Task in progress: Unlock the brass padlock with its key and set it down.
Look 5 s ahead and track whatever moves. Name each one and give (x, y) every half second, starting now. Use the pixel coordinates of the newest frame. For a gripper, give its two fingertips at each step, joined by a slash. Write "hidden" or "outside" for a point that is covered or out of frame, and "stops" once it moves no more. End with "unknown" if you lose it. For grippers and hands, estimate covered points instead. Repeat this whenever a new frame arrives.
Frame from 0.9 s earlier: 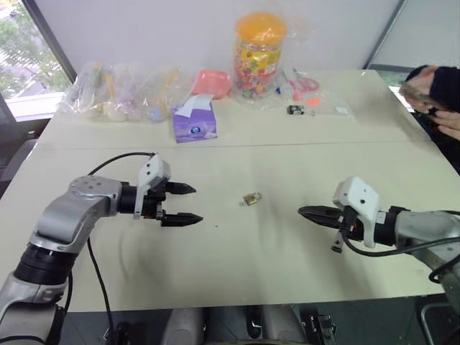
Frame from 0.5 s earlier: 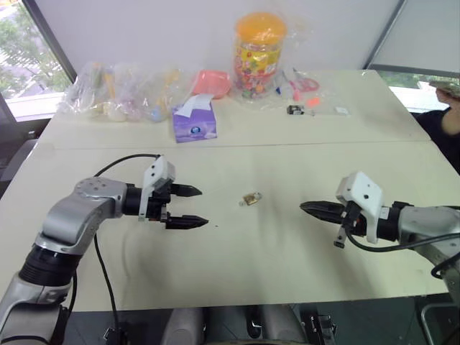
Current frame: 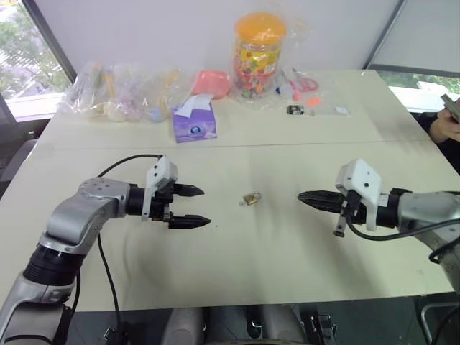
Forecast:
brass padlock: (252, 198) (251, 198) (249, 197) (247, 197) (254, 178) (252, 172) (247, 177) stops
small metal key: (242, 203) (241, 203) (239, 203) (236, 199) (242, 178) (238, 171) (234, 176) stops
left gripper: (205, 193)/(211, 221) (208, 189)/(216, 217) (208, 190)/(217, 218) (210, 191)/(220, 218) (213, 182)/(223, 203) (221, 169)/(225, 177) (225, 166)/(229, 175) (224, 167)/(228, 177) (230, 169)/(234, 179) (234, 172)/(236, 175) (237, 177)/(238, 178)
right gripper: (299, 195)/(298, 197) (267, 179)/(262, 209) (254, 184)/(252, 212) (246, 189)/(245, 206) (250, 180)/(251, 175) (248, 177)/(249, 164) (244, 182)/(244, 169) stops

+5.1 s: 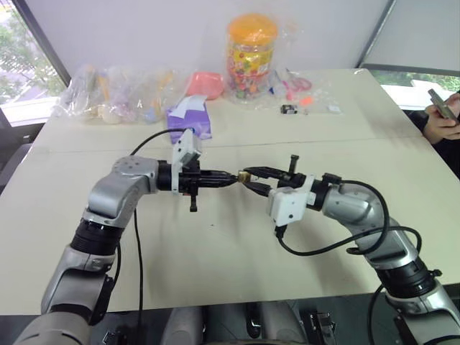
brass padlock: (247, 177) (249, 178) (248, 181) (245, 187) (247, 186) (244, 184) (238, 183) (235, 183) (236, 183) (237, 183) (237, 191)
small metal key: (234, 178) (236, 178) (234, 182) (230, 188) hidden hidden hidden hidden hidden hidden hidden
left gripper: (237, 178)/(238, 179) (239, 178)/(240, 180) (237, 181)/(238, 183) (232, 181)/(234, 185) (236, 181)/(242, 191) (238, 180)/(245, 189) (234, 182)/(238, 187) (233, 183)/(236, 186) (235, 183)/(238, 187) (236, 183)/(241, 187) (237, 189)/(244, 194)
right gripper: (243, 183)/(243, 170) (245, 184)/(246, 170) (243, 187)/(244, 173) (240, 192)/(240, 179) (242, 192)/(240, 178) (247, 198)/(245, 178) (256, 213)/(256, 179) (257, 199)/(259, 179) (251, 193)/(251, 184) (245, 186)/(243, 190) (258, 200)/(256, 203)

